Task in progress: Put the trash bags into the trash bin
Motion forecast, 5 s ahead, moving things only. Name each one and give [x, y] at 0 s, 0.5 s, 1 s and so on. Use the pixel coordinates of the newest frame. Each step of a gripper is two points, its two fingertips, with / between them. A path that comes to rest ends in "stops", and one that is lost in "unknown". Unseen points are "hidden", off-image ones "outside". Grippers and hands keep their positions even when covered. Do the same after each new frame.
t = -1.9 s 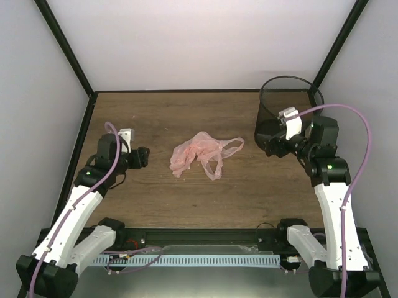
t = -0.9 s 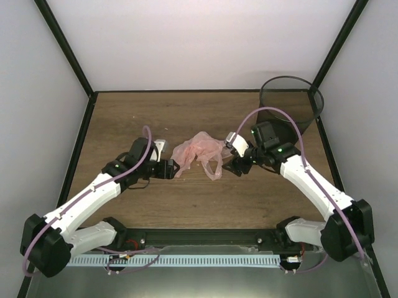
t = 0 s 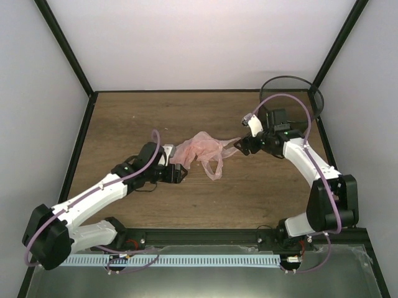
robot's left gripper: [173, 171]/[187, 173] [173, 175]/[185, 176] [168, 152]/[181, 153] [177, 169]/[188, 172] [179, 177]/[190, 176] [188, 176]/[195, 173] [186, 173]/[193, 170] [191, 175]/[197, 174] [165, 144]/[165, 144] [154, 162]/[171, 160] [152, 190]/[167, 184]
robot's right gripper: [235, 145]/[248, 135] [226, 150]/[237, 139] [216, 177]/[220, 162] [223, 184]/[231, 168] [229, 175]/[231, 173] [228, 177]/[229, 177] [227, 180]/[228, 179] [227, 181]/[228, 180] [236, 172]/[236, 172] stops

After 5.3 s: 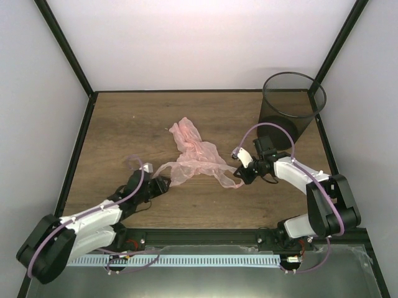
pink plastic bag: [198, 156] [200, 124] [199, 127] [199, 144] [195, 87] [196, 112] [192, 133] [186, 97] [183, 86] [184, 119] [182, 118]
robot's left gripper: [162, 183]/[171, 179] [151, 80]/[151, 80] [168, 173]/[168, 174] [168, 142]/[168, 142] [143, 62]/[143, 62] [170, 166]/[170, 166] [163, 129]/[164, 129] [156, 56]/[157, 56] [174, 140]/[174, 140] [164, 144]/[164, 144] [162, 107]/[163, 108]
robot's right gripper: [235, 174]/[235, 174] [237, 69]/[237, 69] [241, 171]/[241, 171] [232, 122]/[232, 122] [234, 51]/[234, 51] [228, 162]/[228, 162] [222, 124]/[222, 124] [218, 53]/[218, 53] [216, 125]/[216, 125] [223, 144]/[223, 144] [213, 96]/[213, 96]

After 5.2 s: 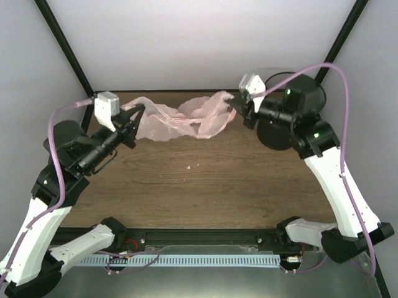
pink plastic bag: [180, 118] [184, 135] [185, 150] [186, 150] [187, 141] [185, 108] [185, 128] [185, 148] [173, 93] [186, 51] [201, 135]
robot's left gripper: [146, 105]/[146, 106] [165, 168]/[166, 168] [163, 172]/[164, 172] [162, 172]/[162, 172] [162, 169]/[162, 169] [155, 56]/[156, 56] [168, 169]/[169, 170] [151, 124]/[151, 124] [152, 78]/[152, 78] [163, 97]/[164, 97] [168, 128]/[168, 128]
robot's right gripper: [223, 98]/[223, 98] [221, 160]/[221, 159] [227, 181]/[235, 170] [232, 177]/[234, 174] [227, 150]/[227, 150] [222, 40]/[222, 40] [229, 166]/[229, 166] [224, 133]/[224, 133] [217, 68]/[217, 68] [240, 100]/[240, 100] [242, 147]/[242, 147]

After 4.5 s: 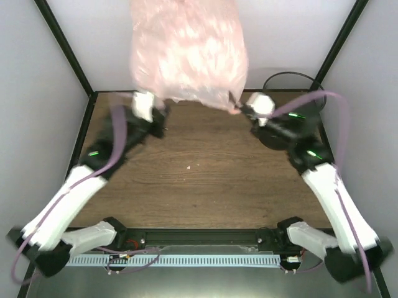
pink plastic bag: [188, 50] [202, 141] [197, 148] [181, 52] [186, 90] [199, 139] [201, 136] [184, 43] [187, 134] [198, 148] [178, 111]
robot's left gripper: [168, 107]/[169, 107] [168, 126]/[168, 126] [163, 105]/[163, 105] [103, 26]/[103, 27] [167, 153]/[167, 153] [146, 122]/[147, 122] [154, 81]/[155, 81] [125, 77]/[125, 78] [160, 144]/[160, 144] [157, 145]/[157, 145] [131, 94]/[132, 94]
robot's right gripper: [237, 105]/[237, 105] [242, 146]/[242, 146] [228, 108]/[228, 108] [268, 36]/[269, 36] [229, 157]/[229, 157] [234, 119]/[234, 119] [216, 76]/[216, 76] [257, 75]/[257, 75] [227, 149]/[227, 149] [218, 136]/[218, 136] [206, 66]/[207, 65]

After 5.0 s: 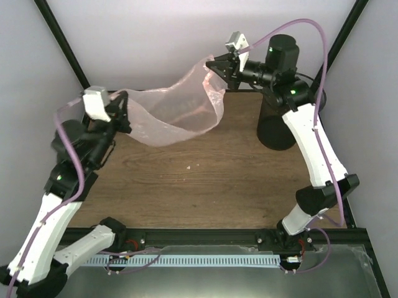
pink plastic bag: [177, 109] [141, 91] [159, 117] [164, 137] [164, 142] stops
black mesh trash bin: [290, 110] [290, 110] [290, 110] [290, 110] [290, 110] [290, 110] [290, 110] [279, 114] [260, 121] [243, 128] [241, 129]
robot's left gripper: [126, 92]/[127, 92] [124, 122]/[125, 122] [138, 144]/[138, 145] [137, 150]/[137, 150] [137, 151]/[137, 151] [147, 154]/[147, 154] [149, 156]/[149, 156] stops
robot's right gripper: [207, 64]/[207, 63] [204, 112]/[204, 110] [208, 129]/[208, 128] [209, 143]/[210, 143] [210, 143]/[217, 132] [250, 103]/[262, 94] [257, 102]/[268, 96] [259, 104]/[264, 101] [252, 115]/[254, 114] [228, 141]/[229, 139] [225, 149]/[229, 138]

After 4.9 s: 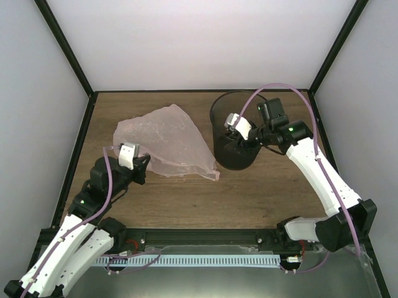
pink plastic bag: [165, 143] [165, 143] [165, 143] [165, 143] [163, 143] [161, 138] [171, 111] [181, 85] [231, 66] [274, 68] [265, 87]
robot's left gripper: [150, 156]/[150, 157] [150, 157]/[151, 157] [150, 157]/[151, 157] [150, 157]/[151, 157] [147, 155]/[147, 155] [121, 121]/[122, 121] [133, 78]/[134, 78] [146, 49]/[147, 49] [184, 46]/[184, 46] [208, 68]/[208, 69] [209, 77]/[210, 77]
robot's right gripper: [225, 148]/[229, 138] [218, 166]/[220, 153] [218, 188]/[220, 173] [215, 183]/[218, 170] [209, 169]/[209, 169] [204, 122]/[204, 121] [212, 66]/[212, 65] [240, 25]/[240, 24] outside outside [295, 1]/[295, 1]

